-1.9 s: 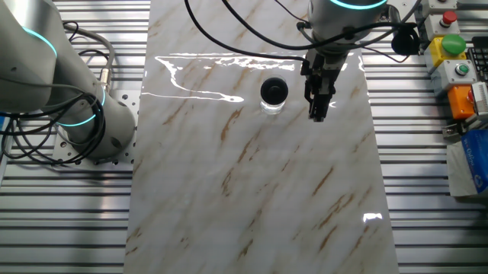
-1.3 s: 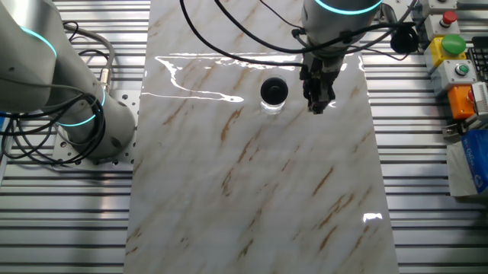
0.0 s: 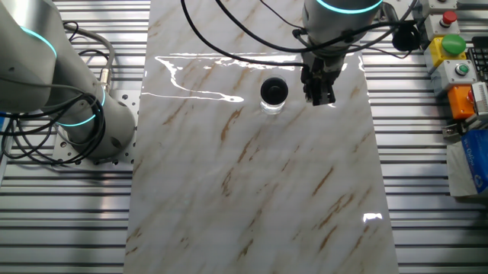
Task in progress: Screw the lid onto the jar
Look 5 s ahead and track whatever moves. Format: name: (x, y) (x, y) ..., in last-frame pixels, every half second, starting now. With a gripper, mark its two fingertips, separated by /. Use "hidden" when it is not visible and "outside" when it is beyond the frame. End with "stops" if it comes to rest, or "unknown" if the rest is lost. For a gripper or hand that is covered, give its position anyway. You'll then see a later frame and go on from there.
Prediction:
gripper: (310, 100)/(310, 100) (310, 99)/(310, 99) (310, 99)/(310, 99) (310, 99)/(310, 99) (310, 99)/(310, 99) (310, 99)/(310, 99) (310, 99)/(310, 99) (310, 99)/(310, 99) (310, 99)/(310, 99) (308, 98)/(308, 98) (288, 92)/(292, 96)

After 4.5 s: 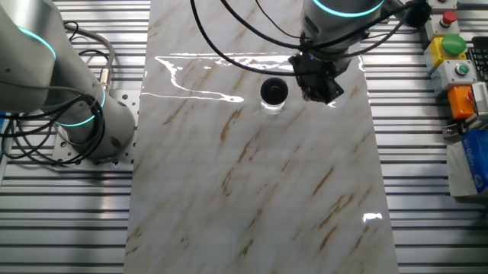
gripper: (308, 98)/(308, 98) (288, 92)/(292, 96) (273, 85)/(285, 97) (271, 84)/(283, 96) (270, 84)/(282, 96) (270, 86)/(282, 98) (269, 86)/(282, 97) (268, 87)/(282, 96) (268, 88)/(283, 96) stops

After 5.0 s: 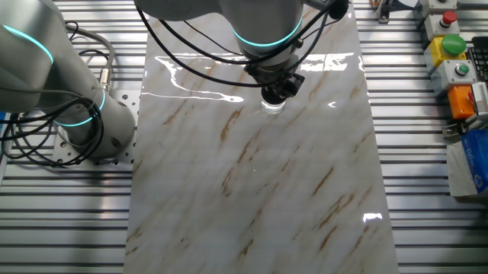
black lid with knob: (274, 91) (276, 89) (277, 88) (279, 87) (281, 84) (283, 84) (285, 82) stops
clear glass jar: (274, 97) (274, 96) (275, 95) (277, 95) (279, 94) (280, 93) (283, 92) stops
gripper: (272, 89)/(281, 94) (273, 87)/(282, 92) (274, 85)/(283, 90) (277, 82)/(285, 87) (279, 77)/(288, 83) (283, 74)/(291, 79) (285, 71)/(293, 77) stops

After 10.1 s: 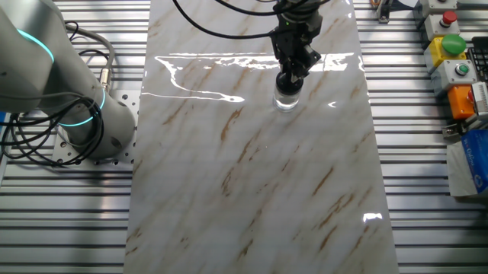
gripper: (286, 72)/(293, 78) (287, 72)/(293, 78) (287, 72)/(293, 79) (287, 72)/(293, 79) (288, 72)/(293, 79) (288, 72)/(293, 79) (287, 72)/(294, 79) (282, 65)/(299, 81) (277, 59)/(305, 76) (275, 62)/(306, 73) (274, 63)/(308, 71)

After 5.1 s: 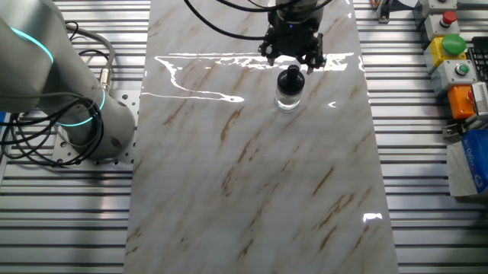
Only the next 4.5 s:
gripper: (274, 63)/(307, 72) (274, 63)/(307, 72) (275, 63)/(307, 72) (275, 63)/(308, 71) (273, 64)/(307, 70) (274, 66)/(307, 71) (274, 70)/(308, 74) (274, 74)/(308, 78) (270, 73)/(310, 78) (269, 74)/(311, 79)

